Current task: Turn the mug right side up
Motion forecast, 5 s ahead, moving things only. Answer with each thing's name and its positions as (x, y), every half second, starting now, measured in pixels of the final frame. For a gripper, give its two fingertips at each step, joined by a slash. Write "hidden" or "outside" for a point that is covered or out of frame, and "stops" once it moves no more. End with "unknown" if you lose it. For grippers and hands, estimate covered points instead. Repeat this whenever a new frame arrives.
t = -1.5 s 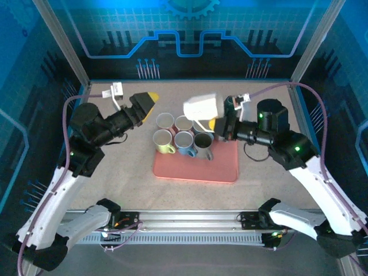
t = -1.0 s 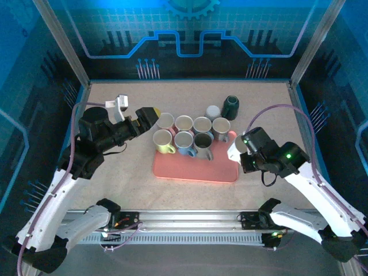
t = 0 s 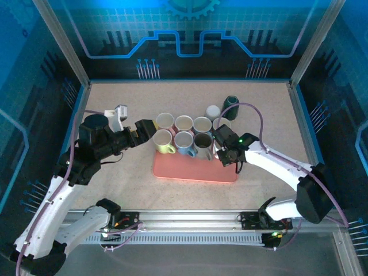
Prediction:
robot's left gripper: (143, 131)/(157, 125) (147, 129)/(162, 121) (189, 105)/(210, 104) (202, 105)/(221, 105) (202, 107)/(219, 107) (190, 102)/(205, 101) (195, 106)/(213, 104) (198, 106)/(216, 105) (191, 103)/(209, 103) (201, 104)/(219, 104) (202, 107)/(221, 107)
robot's right gripper: (228, 156)/(230, 156) (227, 153)/(238, 149) (235, 141)/(246, 139) (241, 145)/(254, 143) (242, 147)/(256, 145) (241, 147)/(254, 145) (240, 149)/(253, 147) (240, 151)/(253, 149) (241, 152)/(254, 149) (241, 153)/(254, 151) (242, 156)/(255, 154)

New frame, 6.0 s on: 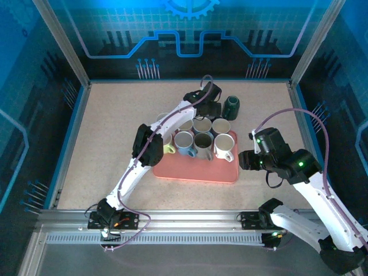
black and white mug: (211, 115) (200, 97) (191, 77) (180, 89) (175, 98) (174, 100) (178, 100) (187, 112) (180, 180) (174, 167) (175, 165)
robot's left gripper: (201, 110)/(214, 111) (190, 95)/(204, 94) (177, 63)/(191, 59) (166, 81)/(174, 87) (161, 87)/(169, 101) (160, 90)/(169, 105) (167, 93)/(176, 109) (149, 101)/(166, 115) (127, 124)/(148, 123) (125, 132)/(146, 129) (127, 133)/(148, 130)
robot's right gripper: (242, 158)/(256, 156) (243, 151)/(256, 149) (235, 138)/(247, 136) (217, 107)/(216, 115) (201, 109)/(197, 120) (197, 112)/(193, 121) (187, 114)/(186, 117) (195, 124)/(196, 125) (193, 184)/(194, 181) (187, 172)/(188, 169) (186, 169)/(187, 166)

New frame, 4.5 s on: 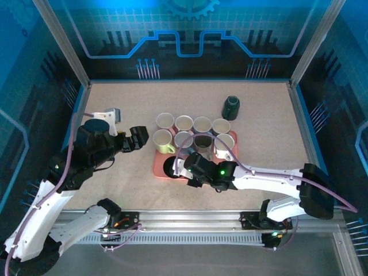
dark green mug: (231, 108) (231, 108) (231, 108) hidden (231, 108) (231, 108) (231, 108) (229, 108) (226, 108) (223, 106) (219, 104)
robot's left gripper: (125, 132)/(146, 129) (127, 133)/(148, 130) (129, 133)/(151, 130) (147, 124)/(169, 124) (194, 97)/(215, 100) (222, 98)/(239, 104) (224, 98)/(238, 103) (223, 98)/(234, 101) (216, 98)/(230, 102) (214, 99)/(226, 102) (212, 97)/(223, 98)
robot's right gripper: (187, 172)/(188, 169) (186, 169)/(187, 166) (183, 167)/(188, 157) (207, 119)/(219, 114) (236, 118)/(251, 120) (254, 136)/(272, 138) (253, 140)/(270, 142) (251, 140)/(268, 142) (250, 140)/(267, 142) (249, 138)/(266, 141) (248, 135)/(264, 138)

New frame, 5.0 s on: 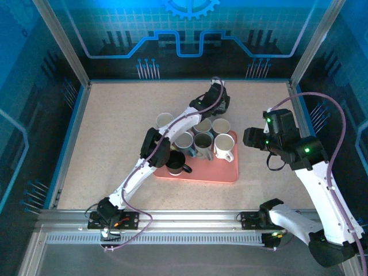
dark green mug: (219, 104) (212, 90) (214, 85) (209, 71) (205, 69) (204, 83) (202, 97) (205, 156) (209, 163) (204, 163) (203, 164)
robot's left gripper: (212, 97)/(223, 99) (202, 85)/(213, 83) (201, 79)/(212, 74) (191, 62)/(196, 50) (191, 71)/(195, 59) (188, 70)/(191, 57) (157, 90)/(167, 75) (127, 128)/(148, 124) (113, 134)/(137, 130) (106, 137)/(129, 132) (106, 139)/(130, 134)
robot's right gripper: (248, 135)/(264, 138) (248, 130)/(265, 133) (242, 129)/(257, 132) (230, 99)/(233, 110) (208, 73)/(206, 85) (204, 78)/(204, 79) (210, 109)/(210, 110) (215, 165)/(217, 163) (219, 171)/(220, 169) (212, 171)/(213, 169) (209, 173)/(213, 169)

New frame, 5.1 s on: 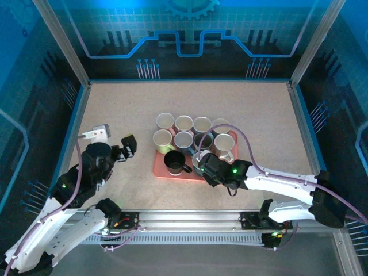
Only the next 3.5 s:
robot's left gripper: (107, 140)/(130, 135) (113, 139)/(137, 138) (107, 142)/(129, 140) (113, 137)/(133, 135) (114, 133)/(133, 130) (115, 132)/(134, 129) (119, 128)/(138, 128) (120, 129)/(139, 129)
robot's right gripper: (208, 174)/(214, 168) (202, 166)/(221, 152) (207, 117)/(230, 105) (242, 120)/(265, 117) (240, 138)/(259, 136) (241, 128)/(261, 127) stops

